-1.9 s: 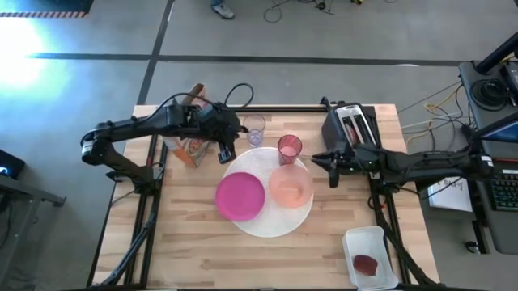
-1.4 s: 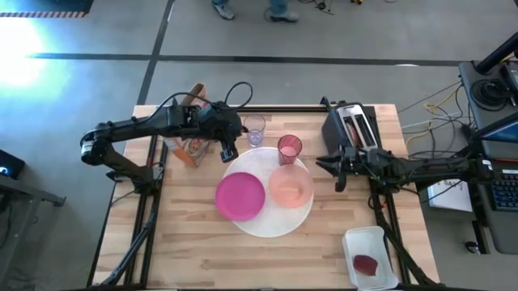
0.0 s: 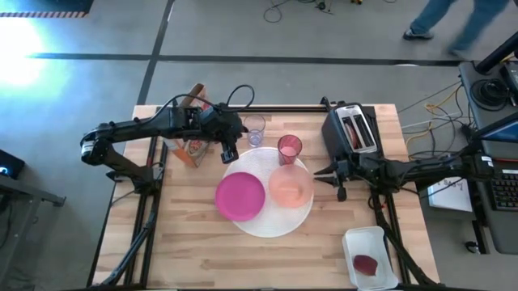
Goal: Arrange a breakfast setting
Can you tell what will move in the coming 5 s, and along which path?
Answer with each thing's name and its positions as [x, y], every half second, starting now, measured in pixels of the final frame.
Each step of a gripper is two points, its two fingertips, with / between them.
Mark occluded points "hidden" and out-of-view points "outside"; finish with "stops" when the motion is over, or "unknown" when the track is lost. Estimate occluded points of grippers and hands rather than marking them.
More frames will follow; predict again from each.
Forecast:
robot's left gripper: [242, 136]/[242, 136] [242, 136]/[242, 136] [242, 135]/[242, 135] [242, 135]/[242, 135] [245, 135]/[245, 135] [254, 133]/[254, 133] [249, 133]/[252, 137] [217, 155]/[227, 160] [193, 173]/[204, 176] [180, 170]/[192, 170] [174, 163]/[186, 161]
robot's right gripper: [315, 177]/[314, 174] [315, 177]/[315, 174] [322, 172]/[322, 169] stops

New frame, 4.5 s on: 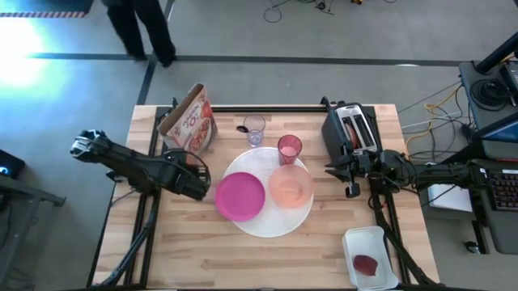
orange cereal box: [189, 127] [189, 127] [189, 127] [190, 127] [191, 127] [190, 127] [191, 128] [207, 131] [218, 140] [230, 160] [242, 183]
robot's left gripper: [180, 170]/[192, 170] [174, 163]/[186, 161] [172, 156]/[185, 154] [171, 151]/[187, 149] [180, 145]/[194, 146] [186, 141]/[195, 143] [193, 142]/[193, 142] [199, 132]/[199, 132] [206, 142]/[206, 142] [215, 163]/[215, 163] [228, 183]/[228, 183]

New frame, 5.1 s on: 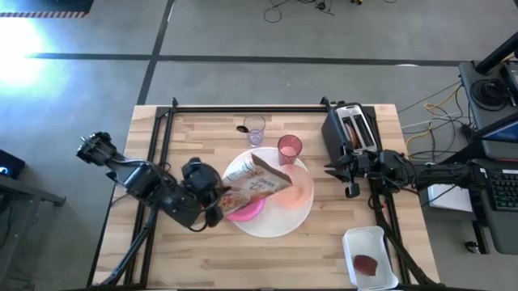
orange cereal box: [244, 188] [255, 190] [256, 196] [254, 202] [252, 205] [250, 210] [249, 217] [251, 215] [253, 212] [255, 209] [257, 207]
robot's left gripper: [231, 186]/[231, 186] [241, 191]/[241, 191] [246, 197]/[246, 197] [244, 200]/[244, 200] [244, 199]/[244, 199] [244, 197]/[244, 197] [248, 198]/[248, 198] [252, 195]/[252, 195] [253, 187]/[253, 187] stops

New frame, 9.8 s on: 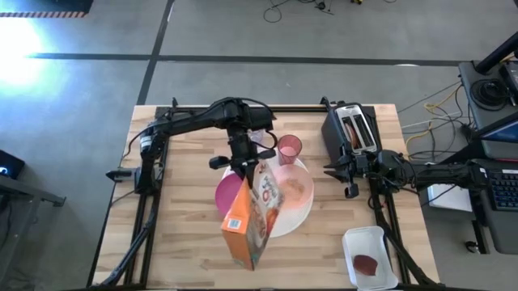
orange cereal box: [253, 214] [261, 211] [270, 207] [277, 205] [278, 205] [279, 205] [280, 204] [281, 203] [282, 201] [284, 200] [286, 198]
robot's left gripper: [250, 188]/[250, 188] [252, 185]/[252, 185] [257, 180]/[257, 180] [270, 175]/[270, 175] [272, 174]/[272, 174] [272, 175]/[272, 175] [273, 174]/[273, 174] [273, 172]/[273, 172] [272, 167]/[272, 167] [273, 161]/[273, 161] [274, 160]/[274, 160]

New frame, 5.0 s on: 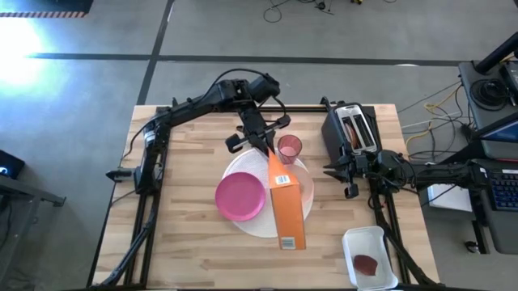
orange cereal box: [286, 198] [286, 198] [288, 197] [287, 196] [286, 196] [286, 196] [287, 196] [287, 199] [271, 200] [276, 192] [280, 187]
robot's left gripper: [274, 160]/[274, 160] [274, 161]/[274, 161] [274, 161]/[274, 161] [274, 161]/[274, 161] [274, 161]/[274, 161] [274, 161]/[274, 161] [274, 161]/[274, 161] [274, 163]/[274, 163] [264, 176]/[264, 176] stops

